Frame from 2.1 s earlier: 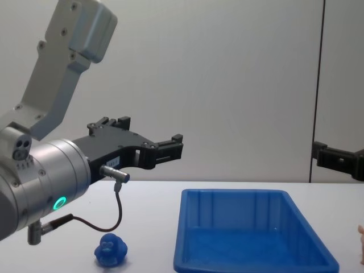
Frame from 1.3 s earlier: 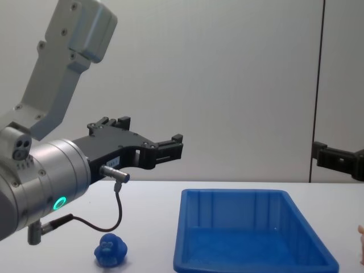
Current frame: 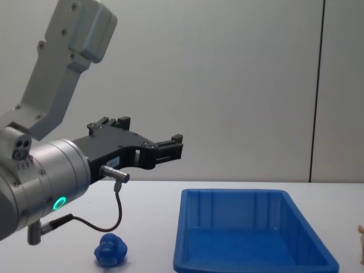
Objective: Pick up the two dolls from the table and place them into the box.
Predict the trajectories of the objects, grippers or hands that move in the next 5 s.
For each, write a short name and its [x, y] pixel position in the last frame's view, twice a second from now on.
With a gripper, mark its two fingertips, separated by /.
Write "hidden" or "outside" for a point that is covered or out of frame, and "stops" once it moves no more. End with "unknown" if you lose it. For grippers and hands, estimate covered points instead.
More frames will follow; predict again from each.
brown toy lion: hidden hidden hidden hidden hidden hidden hidden hidden [256, 185] [239, 216] [223, 246]
robot's right gripper: outside outside outside outside outside outside [360, 161]/outside [287, 166]/[304, 159] [246, 193]/[270, 183] [251, 194]/[288, 181] [299, 201]/[340, 189]

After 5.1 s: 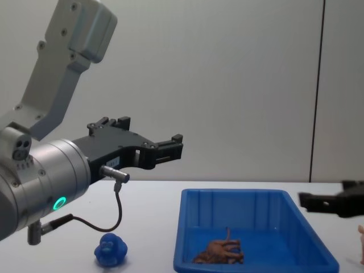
pink toy pig: [362, 243] [362, 243] [362, 243] [361, 244] [358, 228] [343, 183] [296, 173] [257, 222] [246, 249] stops
robot's left gripper: [127, 124]/[175, 142] [127, 124]/[175, 142] [127, 124]/[175, 142] [127, 124]/[175, 142] [127, 124]/[175, 142] [127, 124]/[175, 142] [127, 124]/[175, 142] [127, 124]/[175, 142] [127, 124]/[175, 142] [126, 126]/[174, 145] [105, 148]/[151, 169]
robot's right gripper: [310, 206]/[351, 194] [349, 229]/outside [356, 253]/outside [362, 265]/outside outside [343, 190]/[360, 185] [285, 159]/[300, 154] [249, 175]/[278, 164] [274, 173]/[314, 162] [312, 174]/[354, 164] [324, 174]/outside

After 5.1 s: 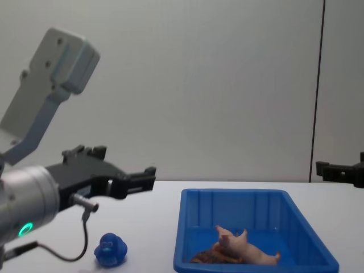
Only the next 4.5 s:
blue rubber duck: [111, 250] [111, 250] [111, 250] [110, 250] [110, 249] [123, 225] [156, 190] [228, 191] [267, 241] [251, 240]
robot's left gripper: [102, 154]/[148, 175] [96, 196]/[141, 214] [93, 230]/[135, 245] [90, 238]/[129, 252] [100, 241]/[122, 250] [109, 232]/[125, 240] [150, 180]/[164, 186] [223, 137]/[242, 144] [249, 117]/[293, 132] [240, 108]/[289, 124]

